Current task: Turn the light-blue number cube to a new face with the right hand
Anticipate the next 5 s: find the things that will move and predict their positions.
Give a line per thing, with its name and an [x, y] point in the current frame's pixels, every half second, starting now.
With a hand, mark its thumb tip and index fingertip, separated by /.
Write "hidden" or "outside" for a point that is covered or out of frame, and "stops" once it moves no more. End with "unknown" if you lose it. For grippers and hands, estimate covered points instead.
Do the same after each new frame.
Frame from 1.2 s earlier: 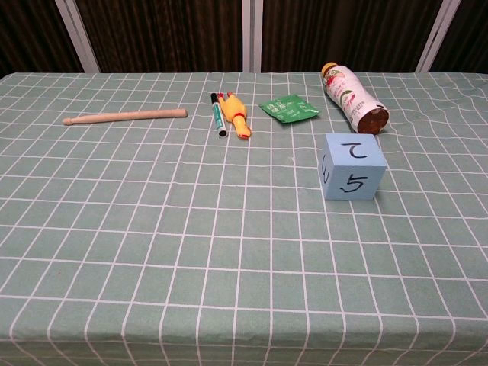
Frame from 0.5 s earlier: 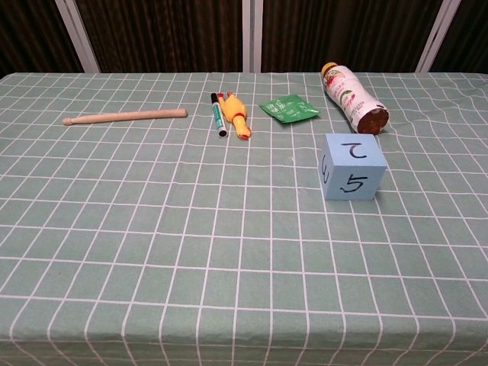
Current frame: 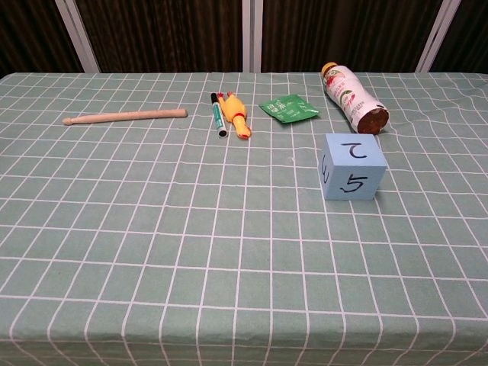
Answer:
light-blue number cube: [351, 166] [351, 166] [351, 166] [338, 160] [319, 152] [313, 149] [321, 151] [315, 150] [312, 152] [324, 159] [344, 166]
black and silver robot hand: outside [486, 166]/[436, 127] [464, 193]/[383, 155] [430, 173]/[356, 136] [390, 150]/[316, 121] [377, 140]/[306, 120] [387, 138]/[317, 120] [361, 134]/[299, 122] [341, 133]/[281, 130] [355, 141]/[294, 152] [383, 152]/[316, 165]

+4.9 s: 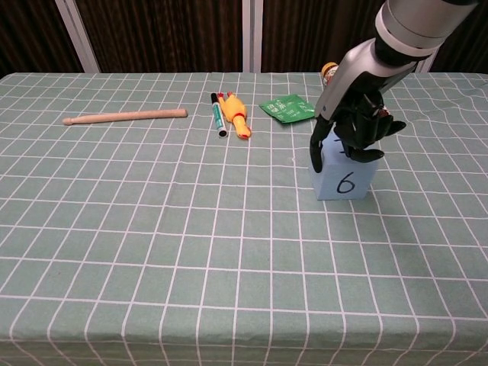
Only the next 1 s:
black and silver robot hand: [383, 154]/[319, 171] [384, 143]/[303, 142] outside

